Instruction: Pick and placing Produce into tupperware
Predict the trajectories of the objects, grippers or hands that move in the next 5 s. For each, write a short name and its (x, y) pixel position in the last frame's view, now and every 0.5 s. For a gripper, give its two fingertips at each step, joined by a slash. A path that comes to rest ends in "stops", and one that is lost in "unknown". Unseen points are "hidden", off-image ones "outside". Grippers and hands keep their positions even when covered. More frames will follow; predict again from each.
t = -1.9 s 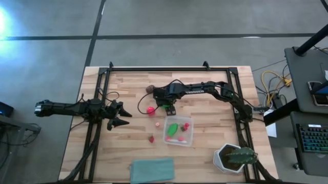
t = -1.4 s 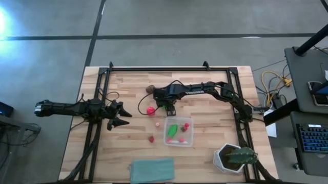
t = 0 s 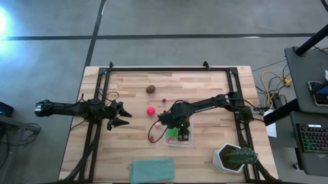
dark red cherry: (164, 100) (164, 100) hidden (164, 100) (164, 100) (165, 102) (168, 107) hidden hidden hidden hidden
robot's right gripper: (185, 133)/(185, 128) (169, 118)/(171, 110) (163, 99)/(168, 93) (166, 92)/(172, 89) (164, 91)/(170, 89) (163, 97)/(169, 95) (164, 105)/(170, 102) (168, 103)/(170, 97) (169, 106)/(167, 100) (170, 107)/(167, 102) (168, 111)/(166, 106)

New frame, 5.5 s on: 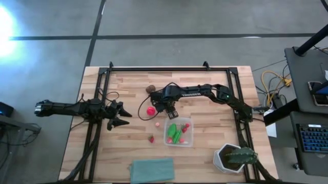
robot's left gripper: (132, 117)/(129, 123) (132, 117)/(129, 123) (132, 117)/(129, 123) (132, 117)/(129, 123) (132, 117)/(129, 123) (132, 116)/(130, 123) (132, 105)/(131, 112) (132, 103)/(131, 109) (131, 103)/(130, 109) (128, 99)/(125, 105) (118, 88)/(116, 96)
robot's right gripper: (168, 110)/(167, 107) (166, 107)/(165, 104) (178, 121)/(178, 118) (178, 127)/(178, 122) (169, 124)/(169, 115) (167, 110)/(166, 101) (182, 90)/(185, 83) (190, 98)/(190, 90) (194, 103)/(192, 95) (196, 103)/(194, 96) (197, 104)/(195, 97)

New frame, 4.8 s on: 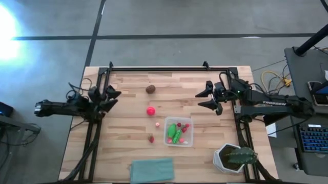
robot's left gripper: (122, 93)/(119, 100) (126, 87)/(125, 96) (137, 81)/(140, 87) (150, 77)/(152, 82) (153, 75)/(156, 79) (151, 73)/(155, 78) (144, 79)/(149, 83) (146, 81)/(150, 87) (148, 85)/(152, 91) (150, 85)/(154, 92) (151, 85)/(155, 91)
robot's right gripper: (198, 103)/(195, 96) (201, 102)/(198, 96) (206, 103)/(203, 96) stops

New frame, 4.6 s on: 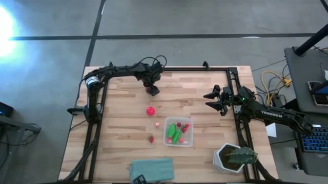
brown kiwi: (151, 89) hidden hidden (154, 90) (164, 105) (172, 121) (179, 134) (186, 137) stops
round bright red fruit: (151, 111) (151, 111) (151, 111) (151, 111) (151, 111) hidden hidden (151, 111) (151, 111) (151, 111) (157, 110)
robot's left gripper: (151, 84)/(155, 91) (151, 85)/(155, 91) (151, 88)/(154, 94) (151, 89)/(154, 94) (164, 101)/(165, 107) (173, 121)/(173, 128) (176, 125)/(175, 135) (155, 103)/(156, 112) (153, 105)/(152, 113) (154, 106)/(153, 114) (156, 104)/(155, 111)

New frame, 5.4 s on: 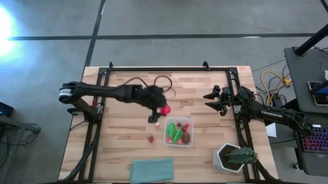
round bright red fruit: (166, 109) (173, 125) (181, 125) stops
small pale pink fruit: (157, 125) (157, 125) (157, 125) hidden (157, 125) (157, 125) (162, 120) (166, 125) (168, 138) stops
robot's left gripper: (168, 106)/(167, 115) (176, 120)/(174, 129) (177, 119)/(175, 130) (158, 120)/(155, 130) (159, 120)/(157, 127) (160, 123)/(159, 128) (161, 121)/(160, 123) (171, 126)/(170, 130) (162, 120)/(160, 128) (151, 130)/(145, 135) (155, 134)/(148, 140)

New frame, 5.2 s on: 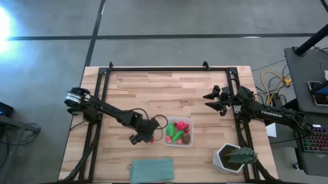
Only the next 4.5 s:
red strawberry: (151, 139) (154, 140) (157, 140) (158, 141) hidden hidden hidden hidden hidden hidden
robot's left gripper: (155, 135)/(149, 140) (155, 138)/(152, 140) (157, 136)/(155, 138) (157, 133)/(157, 138) (158, 138)/(160, 145) (154, 135)/(159, 140) (157, 134)/(160, 141) (159, 138)/(162, 145) (159, 137)/(162, 144) (160, 138)/(161, 142)

